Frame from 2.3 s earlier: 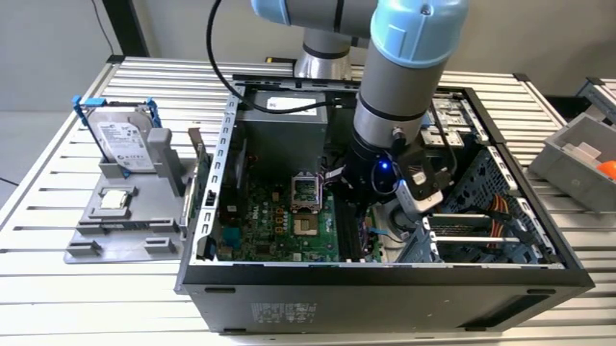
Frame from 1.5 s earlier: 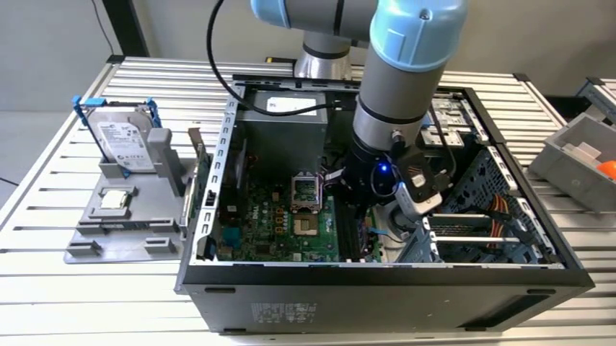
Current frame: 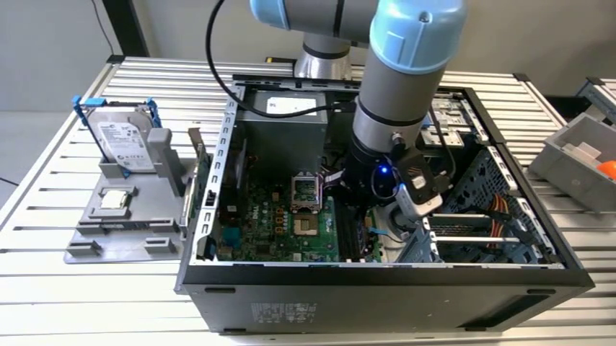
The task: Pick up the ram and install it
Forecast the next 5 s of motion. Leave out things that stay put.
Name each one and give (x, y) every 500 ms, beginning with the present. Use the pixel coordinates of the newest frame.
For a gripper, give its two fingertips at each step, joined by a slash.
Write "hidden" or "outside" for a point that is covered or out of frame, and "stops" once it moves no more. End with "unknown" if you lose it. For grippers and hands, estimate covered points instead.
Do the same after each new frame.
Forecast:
gripper: (358, 216)/(358, 216) (357, 216)/(357, 216) (357, 216)/(357, 216) (357, 216)/(357, 216) (357, 216)/(357, 216) (357, 216)/(357, 216) (357, 217)/(357, 217) (357, 217)/(357, 217) (356, 218)/(356, 218) (356, 219)/(356, 219) (376, 216)/(337, 216)

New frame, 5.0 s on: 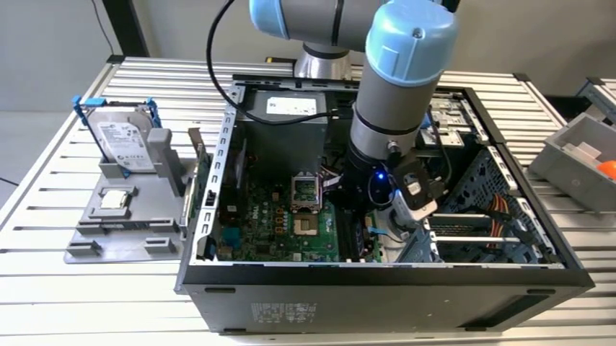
gripper: (376, 216)/(337, 216) (385, 210)/(332, 210) (389, 202)/(334, 202) (391, 197)/(335, 197) (362, 202)/(362, 202) stops

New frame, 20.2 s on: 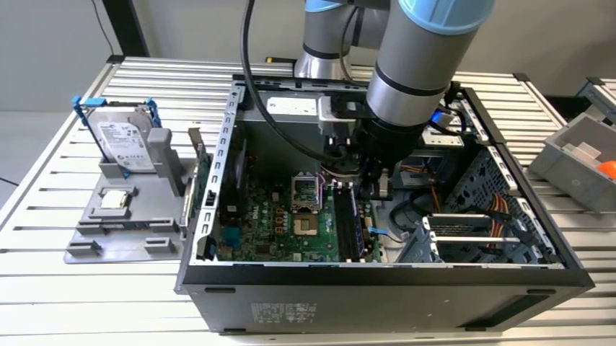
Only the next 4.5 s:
gripper: (361, 196)/(361, 196) (361, 197)/(361, 197) (360, 200)/(360, 200) (359, 203)/(359, 203) stops

